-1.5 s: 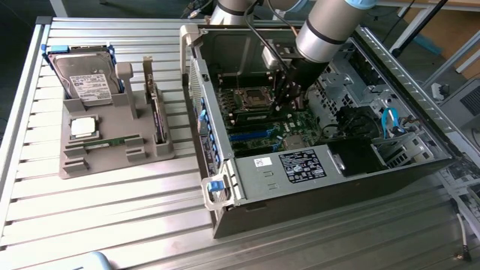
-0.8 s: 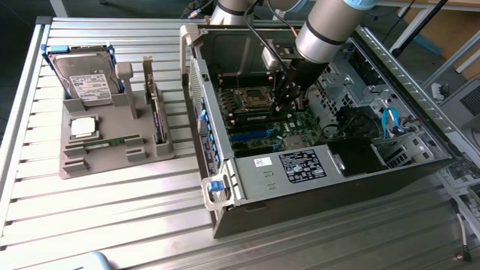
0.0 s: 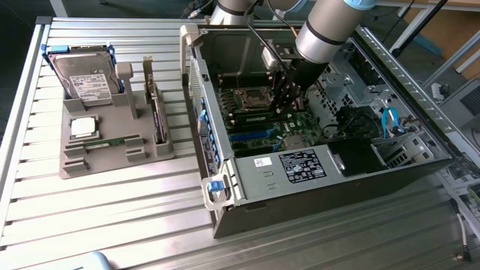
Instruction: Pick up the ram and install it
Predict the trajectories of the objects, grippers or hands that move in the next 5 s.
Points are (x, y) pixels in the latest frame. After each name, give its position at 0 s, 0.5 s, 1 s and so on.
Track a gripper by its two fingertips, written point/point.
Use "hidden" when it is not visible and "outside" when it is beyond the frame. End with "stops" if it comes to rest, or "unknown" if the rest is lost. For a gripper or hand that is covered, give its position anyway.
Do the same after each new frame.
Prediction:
gripper: (273, 111)/(274, 115) (272, 110)/(274, 115) (273, 109)/(275, 114) (274, 105)/(277, 111) (276, 100)/(279, 106) (278, 96)/(280, 102) (280, 93)/(282, 98) (281, 90)/(283, 96) (282, 87)/(285, 93) stops

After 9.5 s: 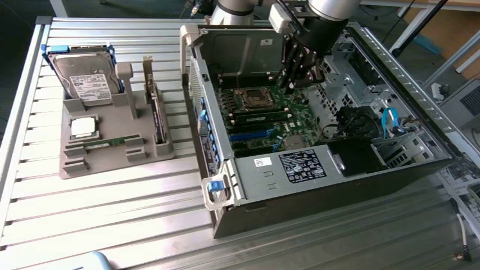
gripper: (284, 86)/(287, 91) (285, 87)/(286, 90) (285, 88)/(285, 88) (285, 88)/(285, 88) (286, 88)/(286, 88) (293, 88)/(293, 88) (300, 87)/(300, 87) (304, 87)/(304, 87) (304, 87)/(304, 87) (303, 89)/(303, 89) (302, 92)/(302, 92)

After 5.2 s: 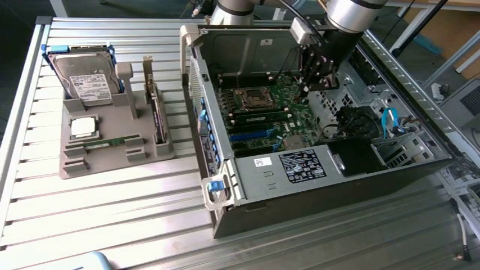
gripper: (301, 93)/(301, 94) (299, 97)/(299, 97) (298, 99)/(298, 100) (297, 102)/(297, 102) (295, 105)/(295, 105) (295, 105)/(295, 105) (292, 106)/(292, 106) (289, 107)/(289, 107) stops

